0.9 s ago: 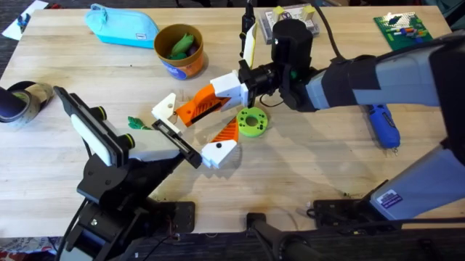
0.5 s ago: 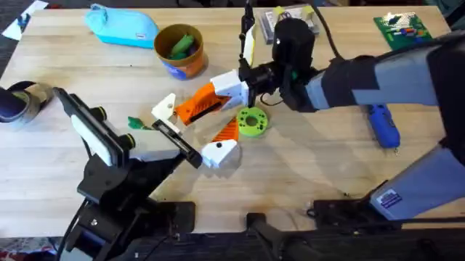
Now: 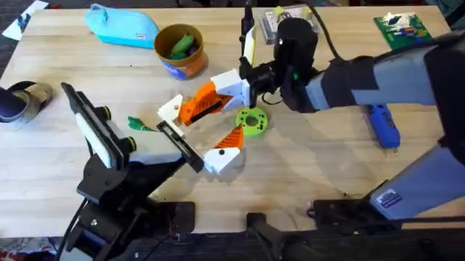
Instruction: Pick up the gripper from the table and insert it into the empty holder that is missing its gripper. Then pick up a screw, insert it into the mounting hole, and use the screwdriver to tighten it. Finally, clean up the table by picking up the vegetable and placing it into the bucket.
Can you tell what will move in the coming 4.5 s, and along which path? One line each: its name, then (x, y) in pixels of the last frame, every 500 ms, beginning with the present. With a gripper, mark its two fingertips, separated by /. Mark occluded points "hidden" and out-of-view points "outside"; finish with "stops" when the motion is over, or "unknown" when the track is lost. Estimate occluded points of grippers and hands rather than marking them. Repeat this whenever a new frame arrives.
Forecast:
left gripper: (185, 108)/(242, 123) (216, 104)/(244, 128) (214, 103)/(244, 127) (216, 102)/(246, 129) (220, 102)/(248, 133) stops
right gripper: (179, 114)/(185, 125) (182, 111)/(182, 124) (182, 104)/(184, 121) (179, 100)/(185, 119) (176, 97)/(186, 118) (188, 86)/(197, 107) (202, 84)/(210, 103) (196, 104)/(203, 114) (194, 107)/(201, 115) (187, 104)/(194, 120)

